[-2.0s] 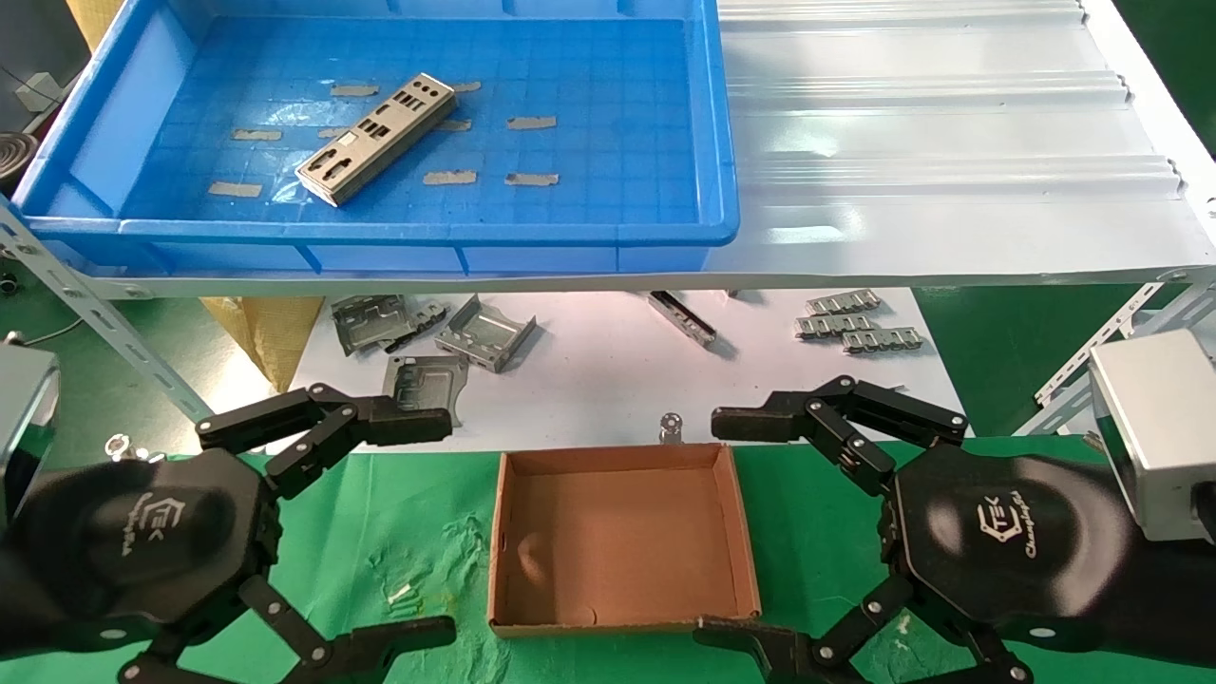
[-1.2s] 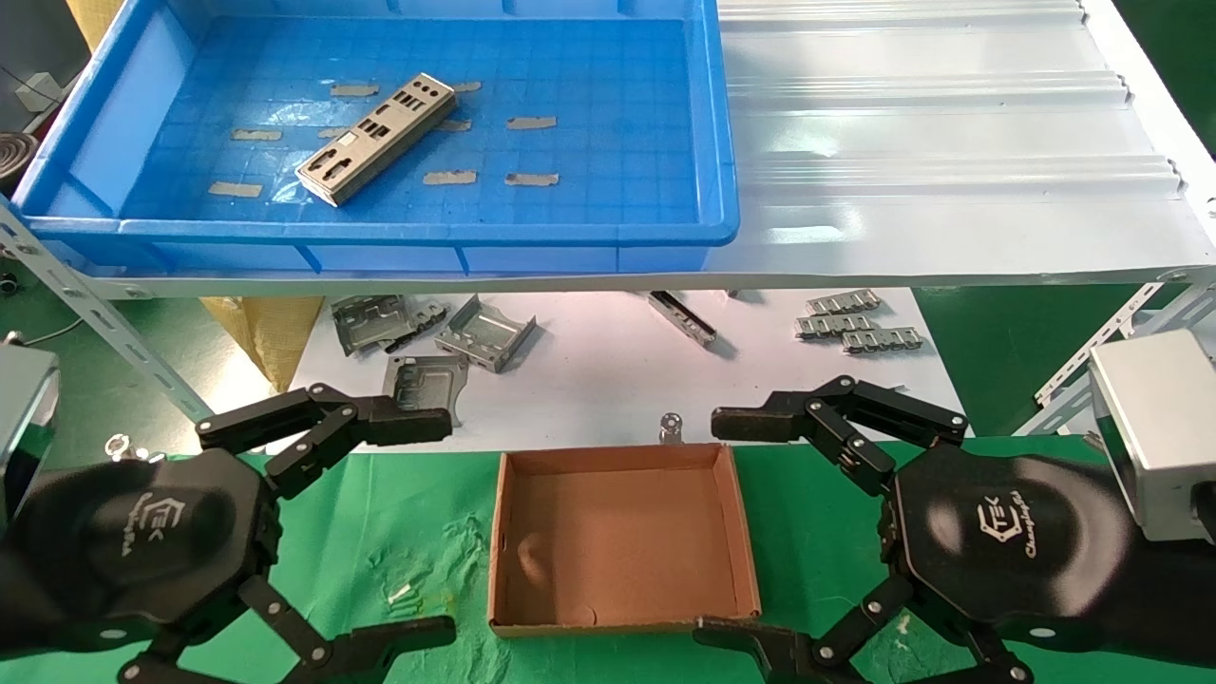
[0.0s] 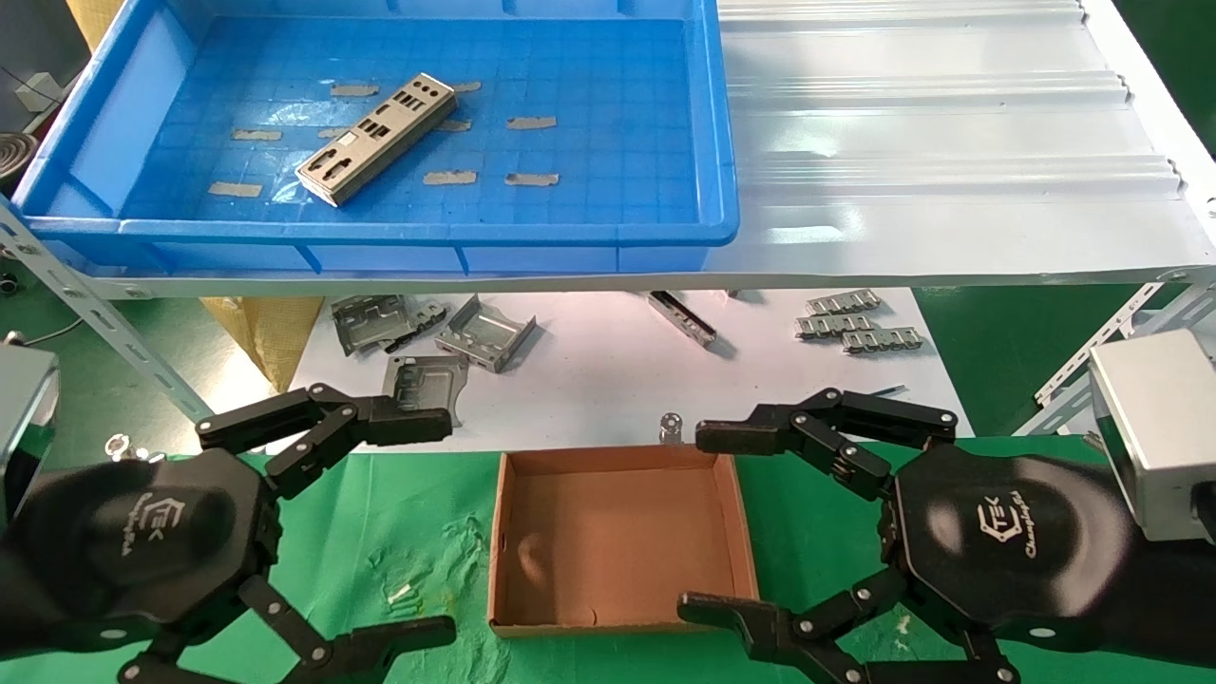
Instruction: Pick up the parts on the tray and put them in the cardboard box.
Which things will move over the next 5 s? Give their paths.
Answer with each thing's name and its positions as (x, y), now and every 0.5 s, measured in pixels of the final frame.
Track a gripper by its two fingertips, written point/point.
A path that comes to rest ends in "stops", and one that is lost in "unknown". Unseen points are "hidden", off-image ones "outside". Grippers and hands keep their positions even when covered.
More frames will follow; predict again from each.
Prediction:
robot's left gripper: (439, 611)/(438, 445) (439, 611)/(438, 445) (447, 540)/(440, 387) (482, 205)/(440, 116) (459, 131)/(407, 72) (439, 133)/(384, 78) (423, 108)/(362, 58) (423, 95)/(368, 58) (416, 89)/(387, 71) (403, 73)/(394, 67) (408, 73)/(399, 65)
robot's right gripper: (698, 622)/(703, 442) (679, 577)/(684, 473) (672, 537)/(674, 506) (672, 526)/(673, 516) (672, 526)/(673, 516) (672, 527)/(673, 516) (673, 548)/(676, 496) (685, 595)/(691, 460) (704, 632)/(709, 436) stops

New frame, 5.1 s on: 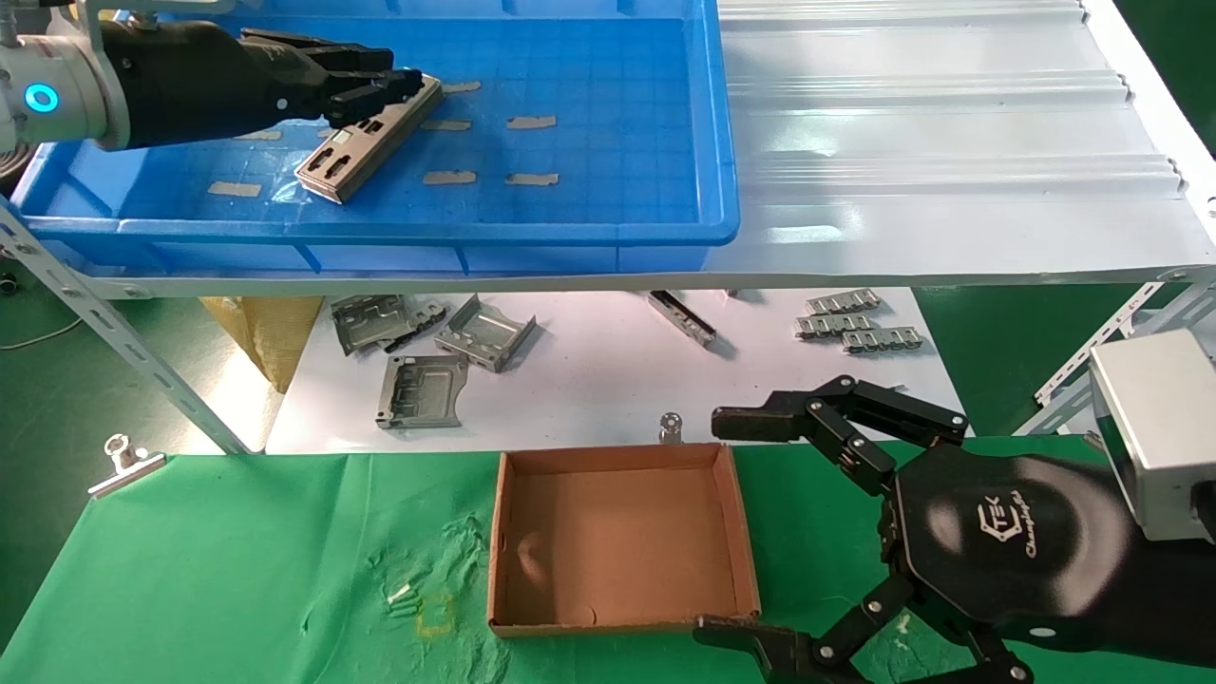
perforated metal I/O shield plate: (369, 131) (369, 131) (369, 131) (368, 127) (368, 120) (367, 113) (428, 131) (529, 169) (591, 382) (617, 531) (616, 518)
robot's left gripper: (414, 80)/(401, 70) (420, 121)/(389, 88) (417, 132)/(366, 86) (419, 131)/(366, 88) (415, 124)/(378, 94) (407, 104)/(385, 85) (418, 57)/(395, 36) (545, 124)/(531, 93) (628, 469)/(628, 430) (634, 536)/(634, 504) (638, 526)/(637, 493)

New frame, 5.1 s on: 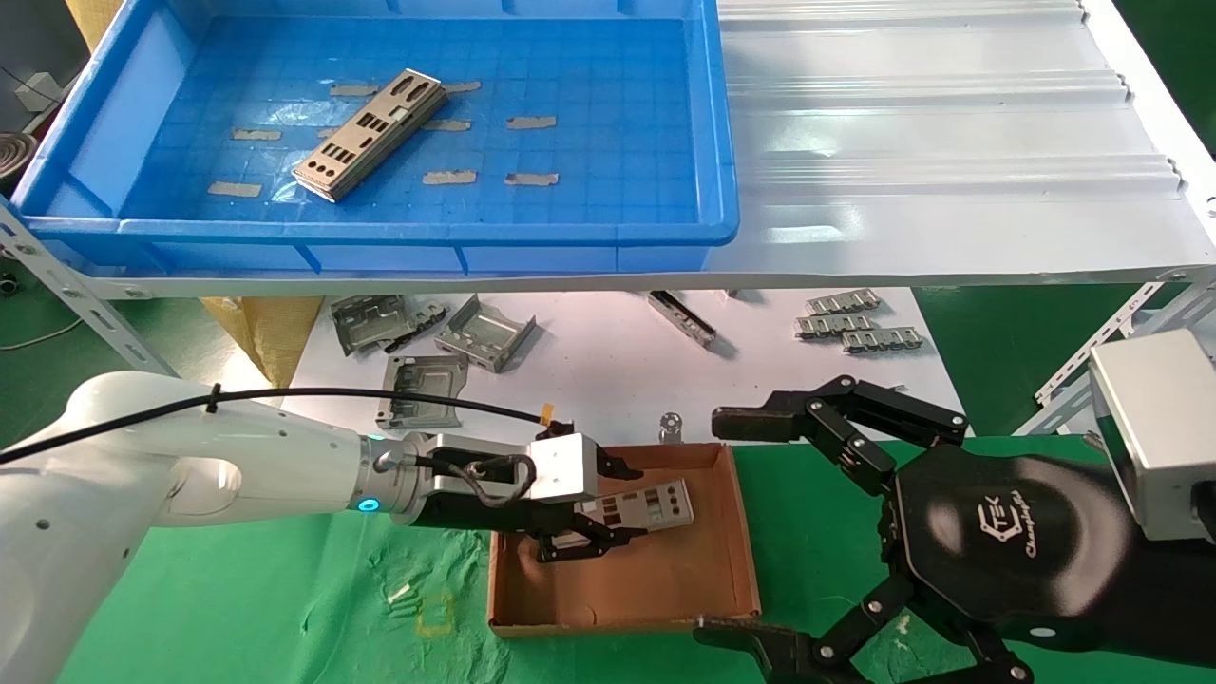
robot's left gripper: (639, 526)/(638, 491) (671, 523)/(664, 462) (673, 521)/(658, 432) (631, 492)/(611, 398) (570, 477)/(548, 376) (503, 505)/(486, 384) (444, 600)/(442, 439) (434, 624)/(436, 453) (438, 614)/(438, 448) stops

